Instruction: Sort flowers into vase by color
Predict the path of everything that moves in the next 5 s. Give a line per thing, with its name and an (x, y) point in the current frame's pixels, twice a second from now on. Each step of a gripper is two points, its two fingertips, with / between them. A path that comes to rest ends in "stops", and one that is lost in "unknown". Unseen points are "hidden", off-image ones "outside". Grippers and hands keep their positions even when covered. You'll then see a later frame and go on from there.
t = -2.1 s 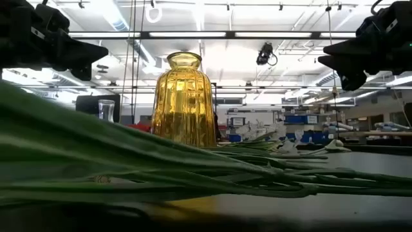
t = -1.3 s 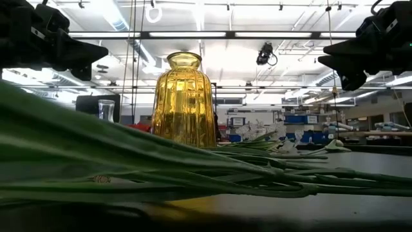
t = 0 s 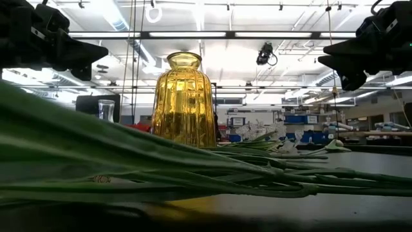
robot's left gripper: (107, 53)/(106, 52) (110, 52)/(109, 51) (112, 41)/(112, 40) (111, 30)/(111, 28) (131, 28)/(131, 27) (135, 24)/(135, 23) (133, 39)/(133, 38) (136, 48)/(137, 46) stops
robot's right gripper: (323, 52)/(318, 61) (323, 52)/(318, 61) (319, 41)/(320, 52) (304, 39)/(305, 49) (271, 46)/(275, 56) (245, 18)/(251, 35) (263, 67)/(277, 79) (308, 98)/(328, 103) (326, 124)/(347, 128) (321, 148)/(342, 150) (319, 152)/(337, 153)

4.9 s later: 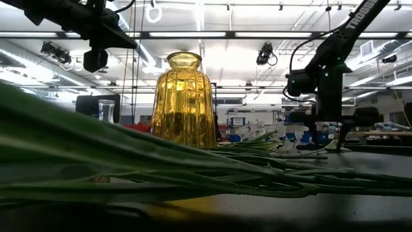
white rose with green stem: (325, 149) (325, 149) (320, 144) (308, 124) (278, 102) (248, 74) (231, 28) (208, 6) (182, 6) (184, 8) (185, 8)
robot's left gripper: (135, 46)/(136, 45) (135, 47)/(136, 46) (136, 47)/(136, 46) (136, 46)/(136, 45) (134, 23)/(134, 22) (122, 1)/outside outside outside outside outside outside
robot's right gripper: (318, 150)/(337, 152) (325, 153)/(334, 154) (319, 143)/(323, 144) (305, 125)/(307, 126) (265, 100)/(266, 101) (247, 72)/(248, 73) (230, 18)/(231, 20) outside outside outside outside

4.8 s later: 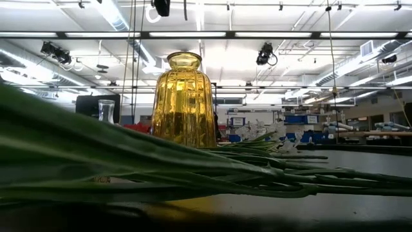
white rose with green stem: (185, 8) (185, 8) (186, 9) (185, 11) (184, 12) (187, 11) (194, 9) (195, 11) (194, 13) (194, 16) (178, 23)

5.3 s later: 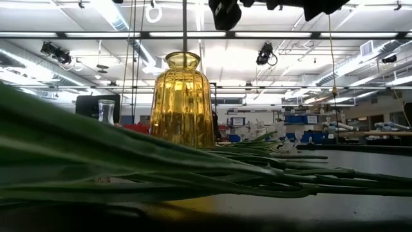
white rose with green stem: (185, 29) (186, 37) (186, 45) (187, 51) (187, 55) stops
white blossom sprig: (263, 138) (263, 138) (263, 138) (263, 138) (263, 138) (263, 138) (268, 139) (276, 140) (279, 142) (271, 142) (266, 142)
robot's right gripper: outside outside outside outside/(198, 12) (221, 17)/(228, 45) (270, 67)/(288, 77) (257, 116)/(279, 125) (248, 135)/(272, 144) (272, 140)/(297, 145) (256, 111)/(277, 114) (256, 121)/(283, 124)

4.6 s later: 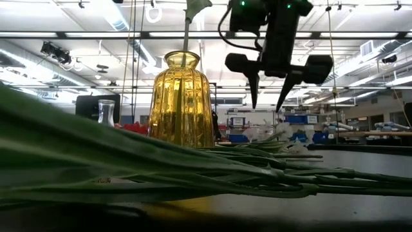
white blossom sprig: (269, 142) (266, 142) (262, 143) (258, 123) (254, 103) (250, 82) hidden hidden hidden (182, 16) (182, 26)
robot's right gripper: (257, 107)/(279, 111) (253, 127)/(281, 131) (236, 150)/(266, 155) (246, 153)/(260, 155) (245, 138)/(249, 139) (248, 86)/(250, 87) (254, 47)/(256, 49) outside outside outside outside

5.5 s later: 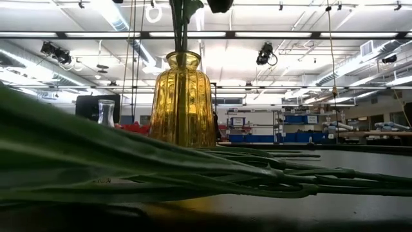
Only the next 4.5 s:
white flower with long green leaves: (122, 161) (122, 161) (122, 161) (122, 161) (122, 161) (122, 161) (120, 166) (117, 173) (110, 144) (96, 62)
robot's right gripper: outside outside outside outside/(273, 13) (316, 32)/(299, 67) (259, 52)/(247, 87) (226, 80)/(220, 111) (239, 100)/(222, 122) (290, 188)/(256, 184) (265, 177)/(263, 178)

